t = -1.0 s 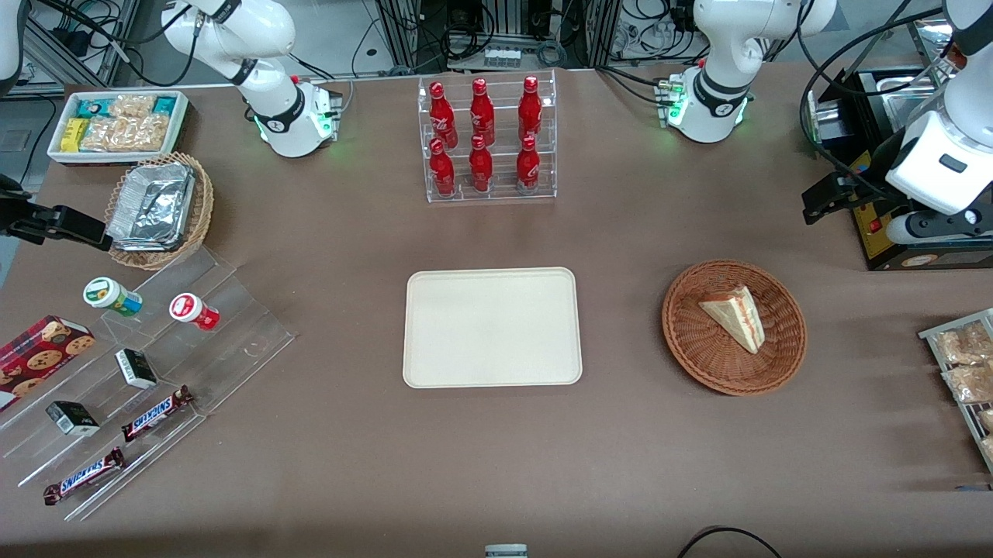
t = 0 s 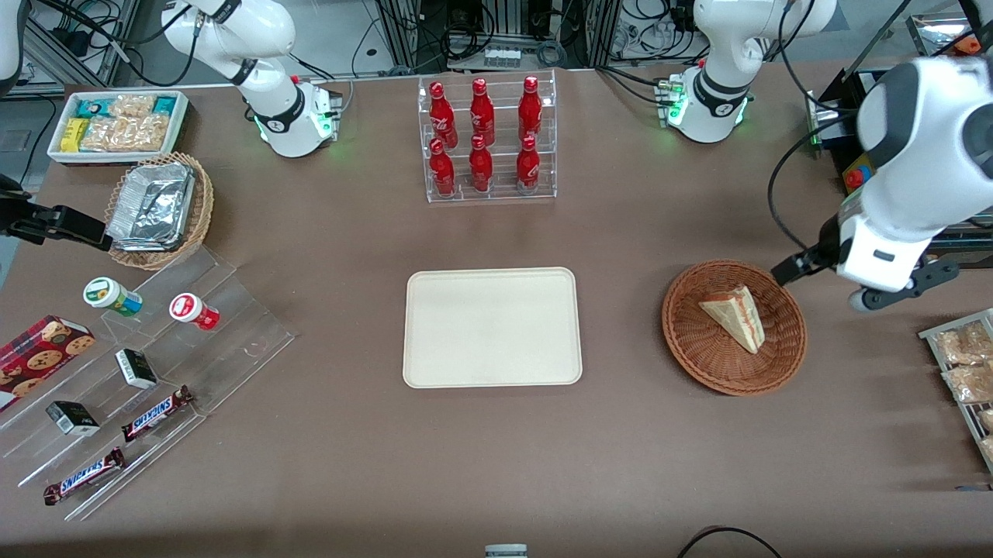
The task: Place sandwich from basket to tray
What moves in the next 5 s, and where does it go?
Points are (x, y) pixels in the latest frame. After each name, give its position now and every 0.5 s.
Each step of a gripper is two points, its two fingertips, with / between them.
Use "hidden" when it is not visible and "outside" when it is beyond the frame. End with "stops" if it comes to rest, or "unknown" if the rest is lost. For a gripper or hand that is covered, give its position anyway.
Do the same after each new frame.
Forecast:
triangular sandwich: (735, 316) (735, 316) (735, 316) (735, 316) (739, 315) (747, 312) (713, 308) (635, 308) (560, 316) (528, 328) (520, 336)
gripper: (781, 278)/(831, 258) (753, 318)/(787, 287) (738, 323)/(770, 293) (729, 316)/(758, 286) (721, 317)/(746, 288) (735, 306)/(745, 295) (718, 288)/(725, 283) (623, 276)/(632, 273) (558, 285)/(567, 284) (527, 304)/(535, 303) (518, 318)/(526, 317)

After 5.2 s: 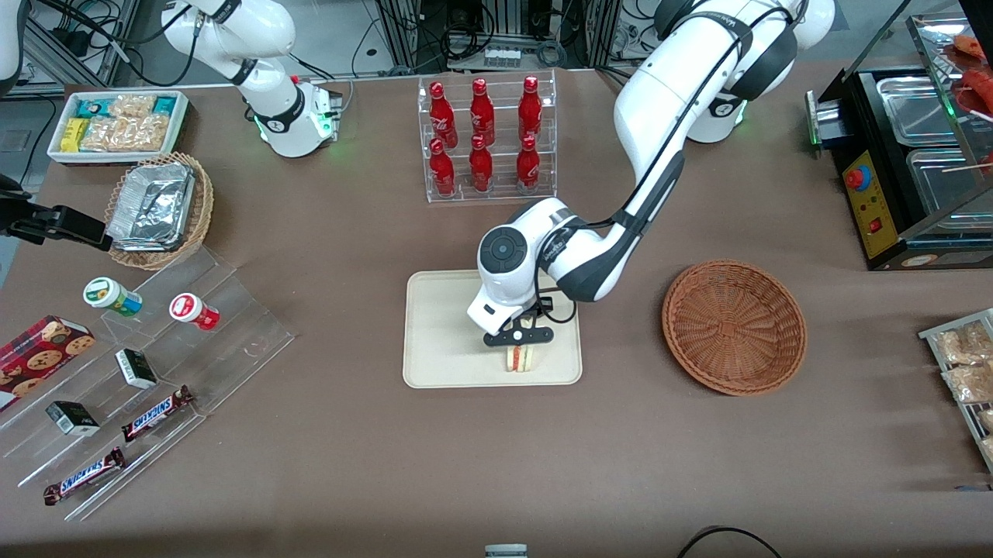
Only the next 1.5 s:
gripper: (518, 320)/(526, 320) (504, 324)/(533, 321) (519, 334)/(563, 325) (602, 346)/(650, 336)

